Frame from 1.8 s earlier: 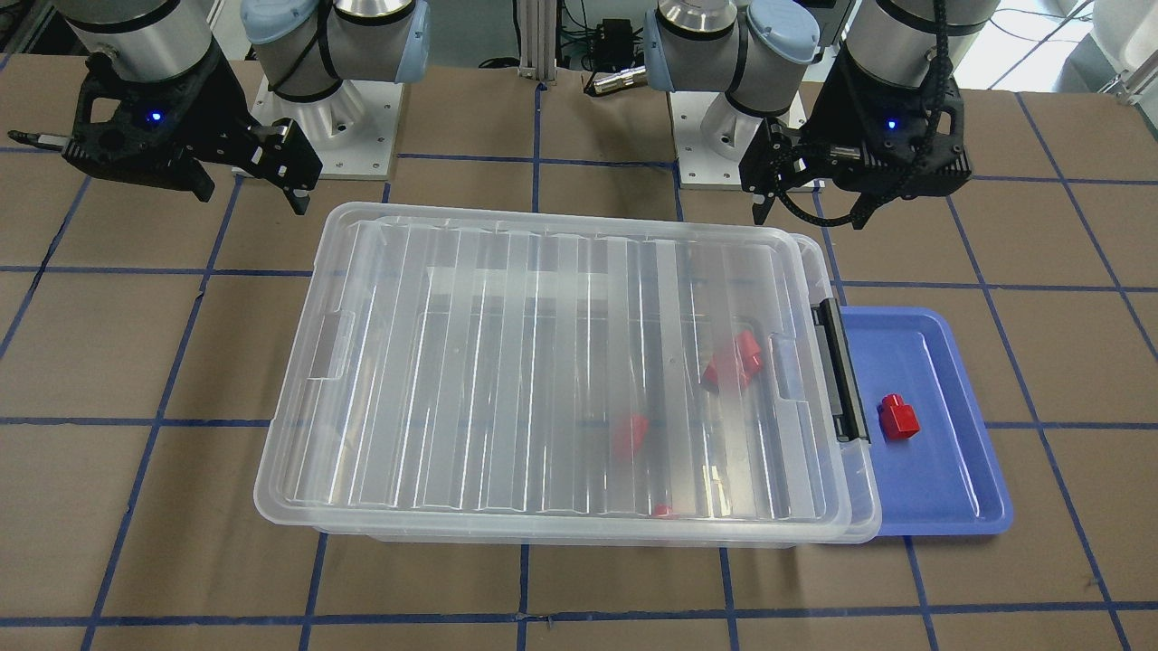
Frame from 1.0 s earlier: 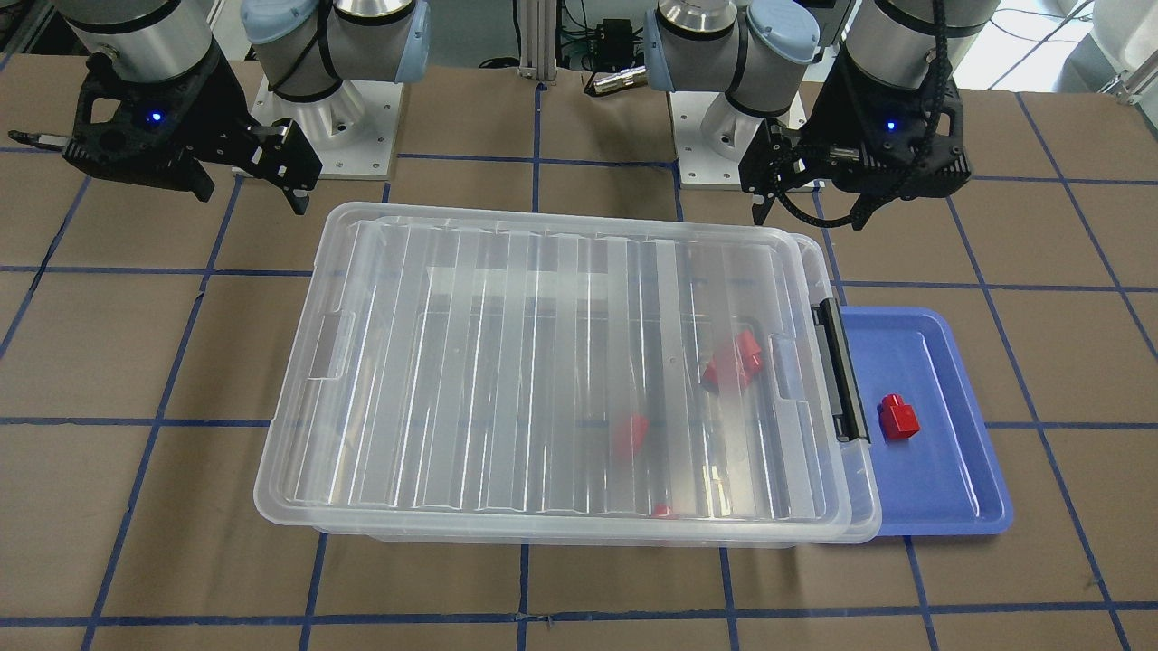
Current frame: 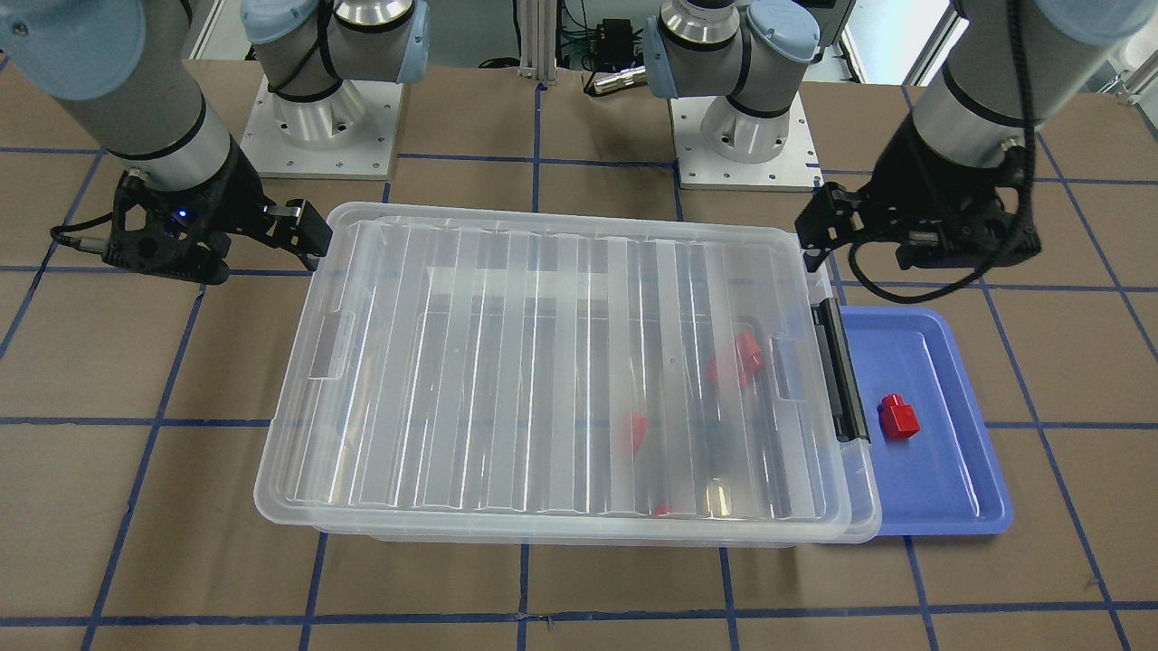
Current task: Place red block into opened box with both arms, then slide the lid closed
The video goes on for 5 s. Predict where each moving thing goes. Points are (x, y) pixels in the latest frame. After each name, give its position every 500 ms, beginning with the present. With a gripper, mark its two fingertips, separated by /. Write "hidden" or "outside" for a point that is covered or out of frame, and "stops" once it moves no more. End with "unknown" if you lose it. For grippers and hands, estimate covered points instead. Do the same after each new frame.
clear ribbed plastic lid: (561, 369) (561, 369) (561, 369) (552, 369) (517, 369) (483, 368) (453, 366) (422, 364) (403, 363) (391, 362) (391, 362)
red block: (897, 418) (897, 418) (897, 418) (897, 418) (897, 418) (904, 412) (923, 397) (943, 382) (891, 364) (795, 344) (765, 361)
robot's left gripper: (895, 262)/(811, 264) (986, 329)/(912, 333) (1001, 385)/(937, 384) (964, 412)/(904, 413) (935, 409)/(880, 413) (927, 417)/(875, 421) (916, 427)/(891, 428) (949, 406)/(926, 407) (926, 360)/(899, 361) (806, 347)/(779, 350) (768, 380)/(742, 383)
robot's right gripper: (312, 263)/(230, 250) (316, 339)/(237, 326) (318, 357)/(241, 346) (296, 361)/(218, 347) (265, 361)/(185, 347) (232, 359)/(150, 346) (194, 355)/(110, 346) (159, 350)/(73, 344) (148, 348)/(61, 344) (133, 345)/(45, 341) (109, 342)/(15, 337)

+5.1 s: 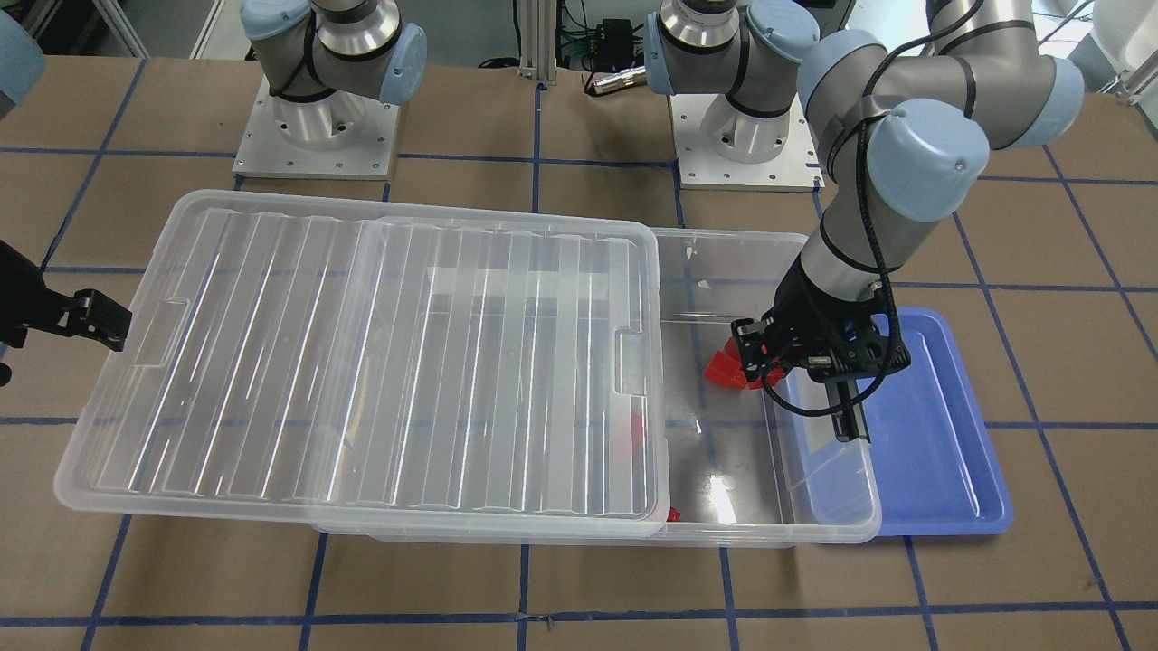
red block: (762, 363) (750, 377) (738, 390) (729, 400) stops
robot's left gripper: (765, 384)/(740, 387) (736, 400)/(711, 402) (742, 411)/(717, 409) (735, 411)/(712, 411) (737, 410)/(714, 410) (745, 411)/(715, 412) (784, 410)/(717, 410) (816, 350)/(737, 349) (834, 265)/(744, 260) (847, 238)/(756, 233) (845, 229)/(755, 223)
robot's right gripper: (106, 341)/(11, 337) (91, 335)/outside (87, 332)/outside (90, 332)/outside (96, 330)/outside (96, 329)/outside (96, 329)/outside (98, 331)/(0, 326) (97, 336)/(1, 330) (88, 328)/outside (105, 337)/(20, 327)

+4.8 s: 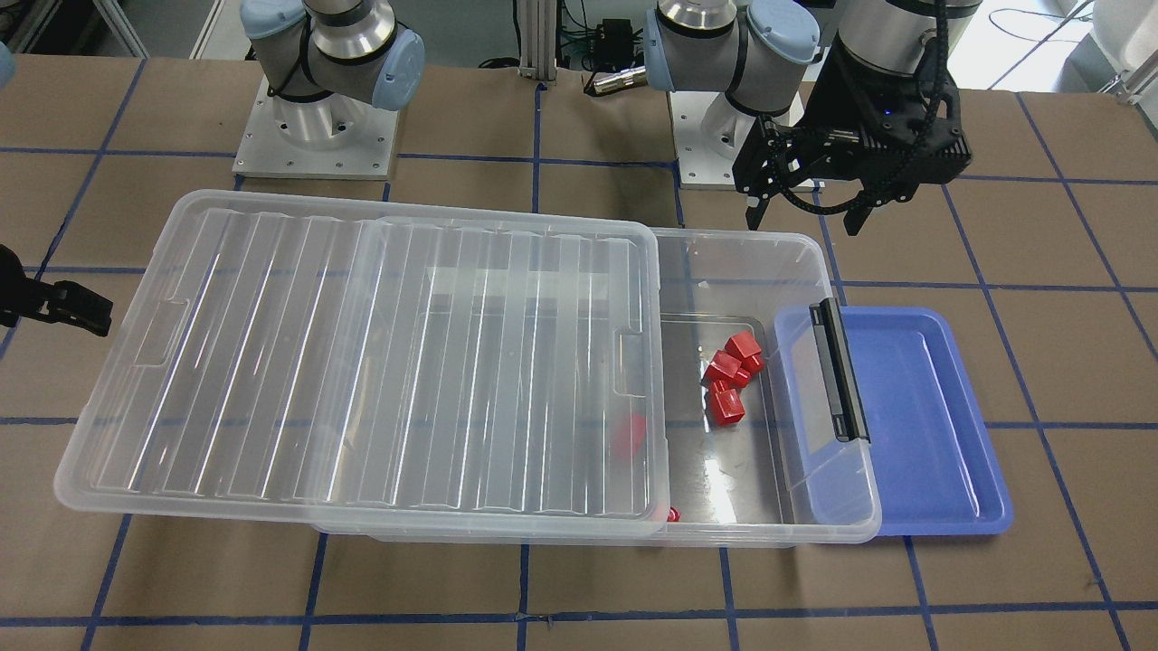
clear ribbed plastic lid: (391, 362) (433, 364) (475, 366) (517, 369) (545, 371) (557, 371) (566, 371) stops
robot's right gripper: (100, 328)/(15, 318) (130, 345)/(45, 336) (189, 354)/(104, 346) (240, 358)/(158, 348) (276, 358)/(195, 350) (292, 358)/(213, 353) (275, 365)/(193, 359) (243, 325)/(152, 315) (295, 225)/(204, 215) (336, 164)/(247, 155) (329, 201)/(243, 191)

